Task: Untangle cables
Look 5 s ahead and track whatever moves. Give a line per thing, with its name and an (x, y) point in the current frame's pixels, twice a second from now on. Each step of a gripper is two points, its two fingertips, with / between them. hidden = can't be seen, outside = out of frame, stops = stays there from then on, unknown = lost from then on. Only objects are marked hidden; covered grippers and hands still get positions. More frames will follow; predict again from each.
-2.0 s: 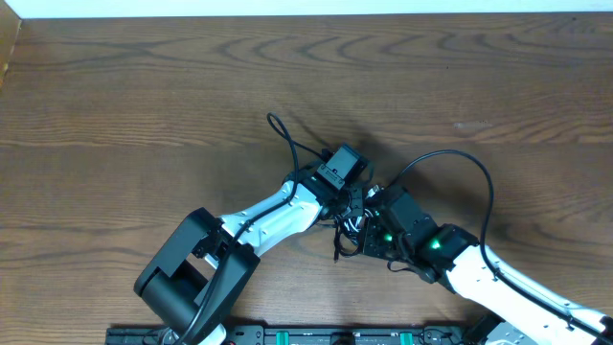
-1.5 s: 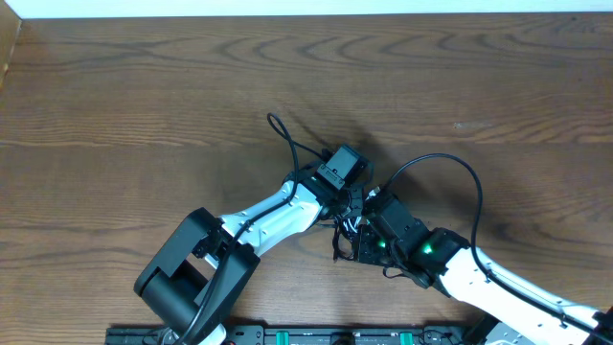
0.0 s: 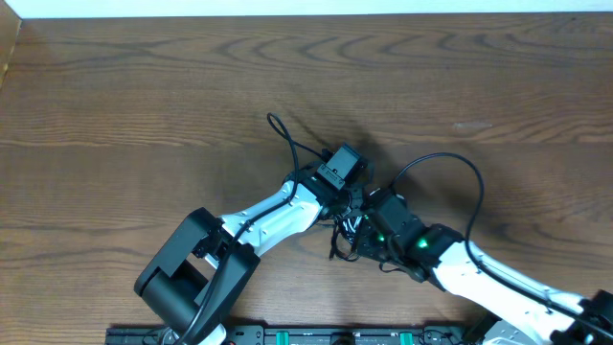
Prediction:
black cable: (350, 230) (346, 231) (350, 229) (352, 227) (354, 228) (359, 232) (366, 237) (372, 242) (372, 243) (372, 244) (356, 213)
white cable: (351, 227) (347, 229) (357, 226) (366, 230) (368, 234) (369, 237) (374, 241) (377, 244) (377, 245) (377, 246) (362, 211)
left gripper: (349, 217)/(355, 212) (343, 217)/(351, 212) (340, 209)/(349, 203) (320, 189)/(324, 182) (294, 188)/(295, 181) (284, 195)/(285, 189) (283, 197)/(284, 191) (282, 198)/(283, 193) (279, 201)/(280, 195) (276, 203)/(277, 197) (314, 204)/(315, 199)
right gripper: (351, 241)/(355, 226) (346, 242)/(351, 229) (346, 239)/(349, 227) (347, 231)/(348, 222) (347, 231)/(347, 223) (350, 236)/(348, 229) (354, 242)/(352, 235) (358, 247)/(355, 241) (358, 249)/(355, 242) (357, 250)/(354, 243) (349, 212)/(348, 207)

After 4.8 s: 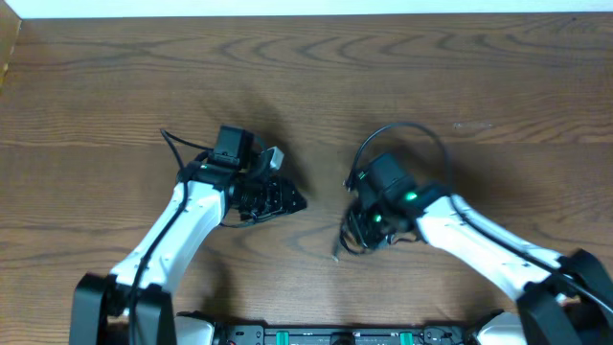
black cable: (361, 228) (350, 198) (350, 196) (352, 196) (354, 197) (348, 202) (340, 206) (339, 206) (343, 203) (341, 211) (334, 210)
white cable: (369, 228) (354, 194) (351, 189) (352, 189) (354, 191) (348, 197) (339, 201) (338, 204) (344, 205) (339, 213) (331, 213)
left gripper: (305, 206)/(306, 201) (323, 203)/(324, 197) (319, 215)/(328, 195) (330, 211)/(335, 199) (340, 207)/(341, 202) (329, 214)/(331, 209) (317, 223)/(319, 216) (318, 220)/(320, 214) (329, 211)/(329, 206) stops
right gripper: (355, 225)/(353, 218) (342, 200)/(342, 195) (338, 200)/(338, 196) (341, 200)/(341, 196) (346, 200)/(346, 196) (354, 200)/(354, 196) (360, 199)/(360, 195) (368, 198)/(368, 194) (377, 196)/(377, 193) (401, 191)/(401, 185) (387, 191)/(387, 186)

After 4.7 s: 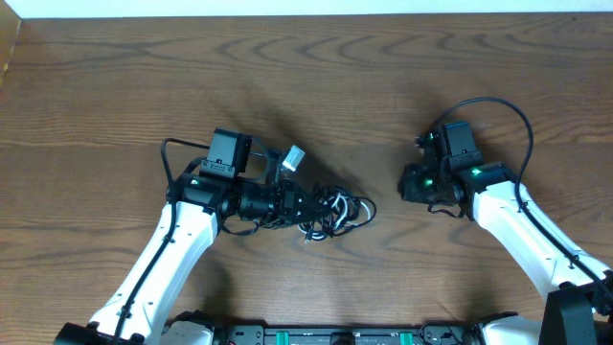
black cable: (338, 211) (331, 209) (323, 208) (317, 207) (314, 199) (311, 194) (308, 194) (305, 194) (304, 194) (321, 185) (332, 179)
white cable: (335, 214) (327, 213) (319, 212) (313, 212) (311, 204) (308, 200) (304, 202) (300, 203) (297, 205) (315, 196) (328, 190)
left gripper: (328, 212)/(329, 207) (324, 207)/(325, 202) (320, 203)/(322, 197) (317, 199)/(320, 194) (316, 197)/(319, 190) (315, 195)/(317, 188) (313, 194)/(315, 187) (311, 193)/(313, 186) (309, 193)/(312, 185) (316, 201)/(321, 183) (314, 206)/(323, 185)
right gripper: (400, 188)/(400, 182) (379, 193)/(379, 188) (357, 198)/(357, 194) (338, 202)/(338, 198) (328, 209)/(328, 205) (321, 212)/(321, 207) (317, 210)/(317, 206) (313, 209)/(313, 204) (313, 207)/(313, 202) (334, 195)/(334, 189) (346, 187)/(346, 181)

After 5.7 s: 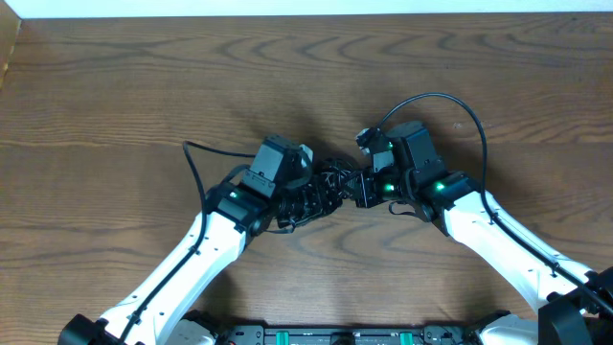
black cable: (331, 179) (334, 177) (334, 176) (341, 173) (344, 169) (339, 169) (323, 177) (326, 184) (327, 189) (323, 192) (318, 194)
white cable: (326, 189) (330, 186) (330, 186) (338, 179) (341, 174) (337, 174) (321, 188) (326, 193) (329, 198) (324, 200) (319, 201)
left gripper: (330, 208)/(333, 188) (329, 194)/(334, 178) (330, 191)/(336, 176) (338, 189)/(343, 175) (341, 186)/(344, 172) (336, 183)/(339, 172) (320, 184)/(322, 174) (317, 194)/(319, 186) (306, 210)/(307, 202) stops
right gripper: (345, 187)/(345, 181) (345, 186)/(345, 180) (346, 186)/(346, 180) (346, 186)/(346, 180) (346, 186)/(346, 180) (343, 186)/(343, 181) (341, 188)/(341, 183) (349, 189)/(349, 184) (352, 190)/(352, 184) stops

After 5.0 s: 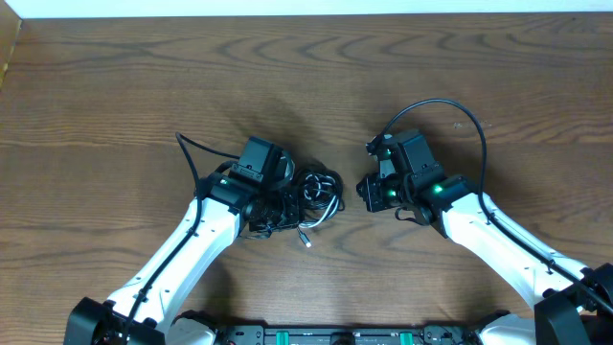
black cable: (318, 195) (317, 195) (316, 194) (346, 187) (355, 186) (353, 185) (357, 180) (356, 176) (348, 163) (348, 168) (357, 176)
white cable: (319, 201) (317, 201) (317, 199) (347, 199) (356, 200) (353, 199) (357, 194) (353, 187) (347, 175) (344, 175) (355, 182)
left gripper: (302, 212)/(303, 204) (302, 212)/(303, 204) (304, 211)/(305, 203) (320, 209)/(320, 202) (321, 205)/(337, 182) (294, 216)/(327, 170) (264, 209)/(289, 165) (294, 222)/(317, 190) (331, 213)/(329, 202) (325, 209)/(324, 198) (323, 197)/(322, 188)
right gripper: (357, 191)/(357, 185) (342, 201)/(342, 196) (333, 202)/(332, 196) (344, 182)/(344, 177) (348, 177)/(348, 172) (350, 174)/(350, 169) (358, 168)/(358, 164) (356, 148)/(356, 143) (351, 144)/(351, 140) (353, 198)/(353, 194) (384, 240)/(384, 235)

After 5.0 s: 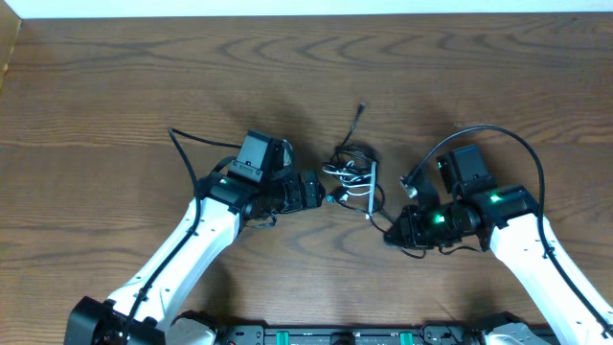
black cable: (357, 176) (369, 181) stops
white cable: (355, 182) (378, 186) (387, 188) stops
left gripper: (323, 197)/(322, 188) (318, 195)/(318, 186) (311, 195)/(309, 186) (307, 197)/(305, 187) (304, 198)/(303, 189) (303, 203)/(302, 194) stops
right gripper: (384, 240)/(384, 235) (420, 228)/(421, 222) (430, 221)/(433, 208) (419, 218)/(425, 199) (418, 218)/(423, 199) (418, 218)/(423, 199) (418, 218)/(423, 199) (418, 218)/(423, 199) (418, 218)/(423, 199) (419, 216)/(425, 197) (420, 214)/(427, 195)

